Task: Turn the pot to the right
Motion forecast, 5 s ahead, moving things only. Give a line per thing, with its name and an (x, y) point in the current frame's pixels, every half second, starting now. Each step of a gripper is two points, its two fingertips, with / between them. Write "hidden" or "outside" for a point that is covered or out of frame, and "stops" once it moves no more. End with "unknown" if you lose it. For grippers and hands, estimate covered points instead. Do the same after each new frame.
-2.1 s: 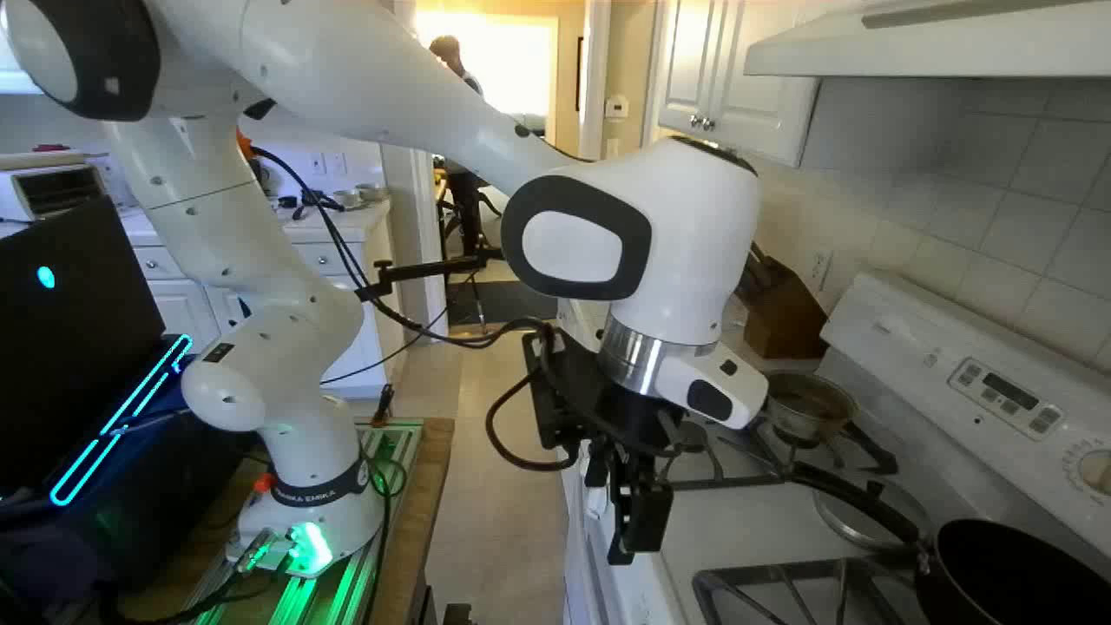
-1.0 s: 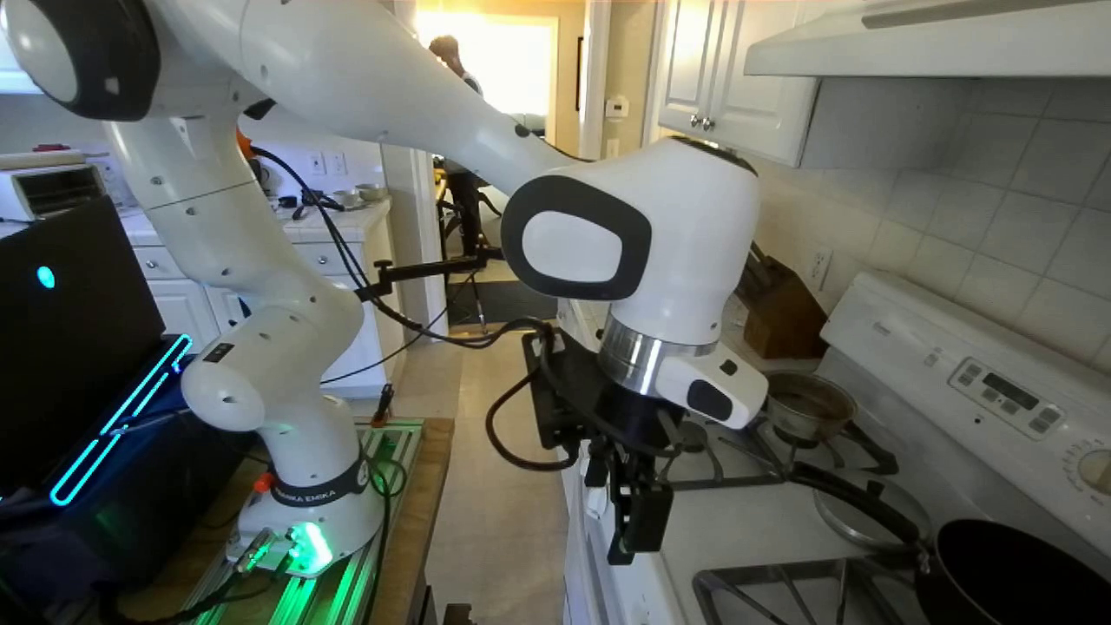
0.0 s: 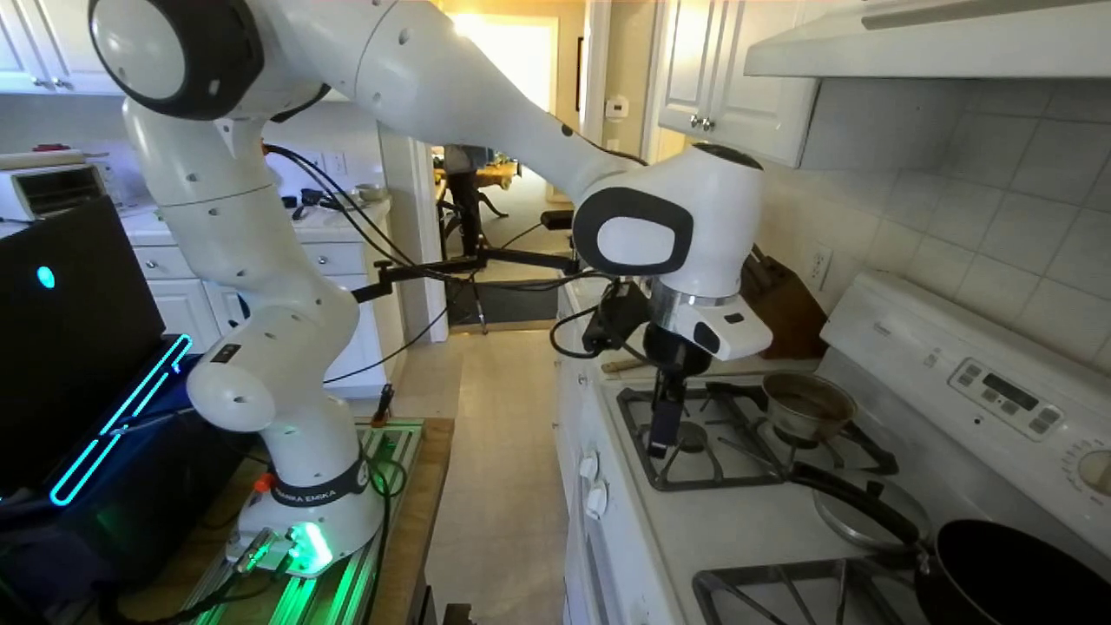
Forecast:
gripper: (657, 456)/(663, 413) (708, 434)/(723, 396) (761, 401)/(763, 383) (810, 413)/(810, 413) (822, 424)/(822, 424) (815, 450)/(815, 450) (809, 472)/(809, 472) (824, 477)/(824, 476) (831, 496)/(831, 495) (843, 510)/(843, 510) (853, 525)/(853, 525)

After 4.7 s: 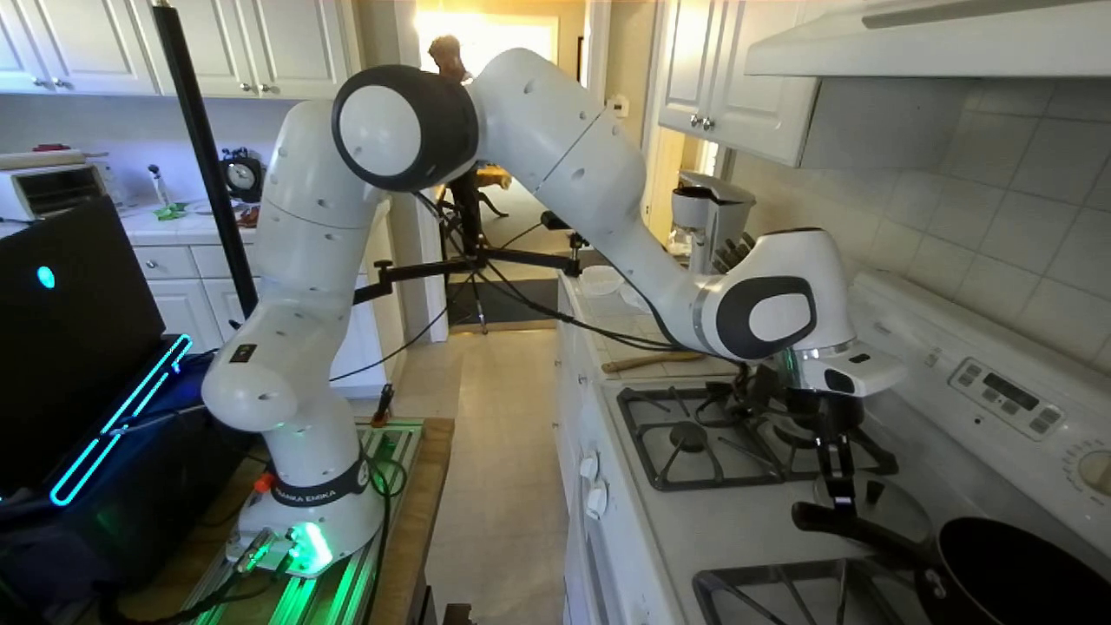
gripper: (848, 516)/(848, 516) (859, 535)/(859, 534) (871, 559)/(871, 558) (886, 574)/(886, 573) (909, 595)/(909, 595) outside outside outside (924, 583)/(924, 582) (845, 508)/(845, 508) (833, 460)/(832, 460)

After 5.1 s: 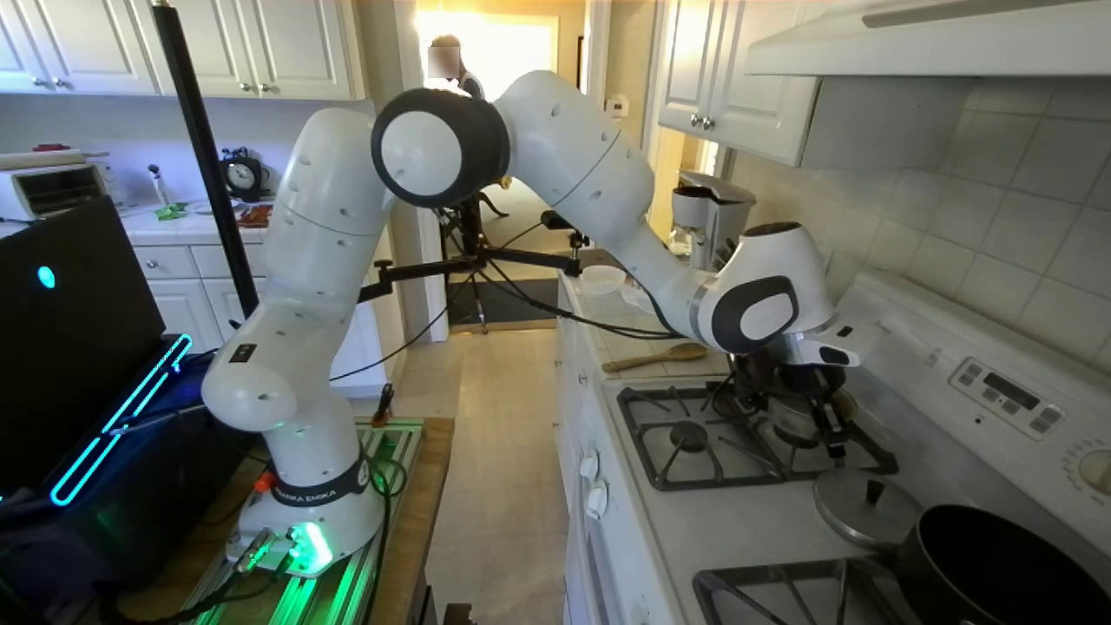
black pot with long handle: (995, 578) (995, 578) (995, 578) (995, 578) (995, 578) (995, 578) (1002, 580) (1004, 583) (1007, 591) (1011, 596) (1014, 602)
gripper: (837, 455)/(837, 454) (859, 468)/(859, 468) (860, 468)/(859, 467) (869, 470)/(869, 470) (899, 484)/(899, 484) (928, 512)/(928, 512) (942, 515)/(942, 514) (945, 516)/(945, 516) (954, 527)/(954, 527) stops

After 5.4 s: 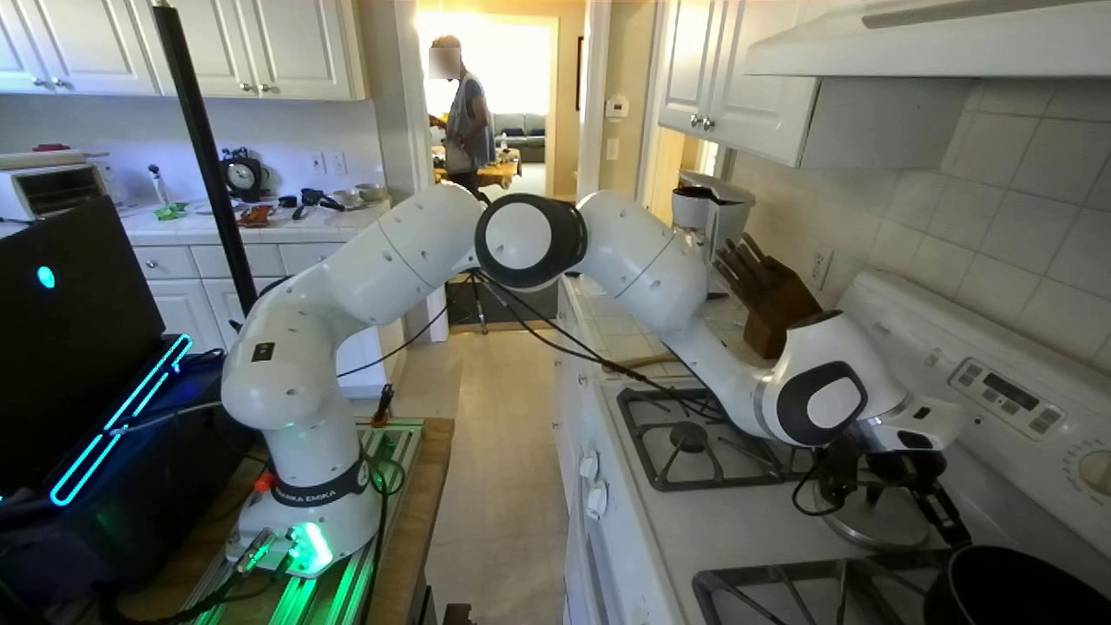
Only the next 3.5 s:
gripper: (968, 554)/(968, 554) (921, 527)/(921, 527) (919, 489)/(915, 483) (893, 467)/(871, 442) (847, 474)/(814, 428) (815, 523)/(770, 448) (787, 451)/(731, 382) (719, 380)/(671, 331)

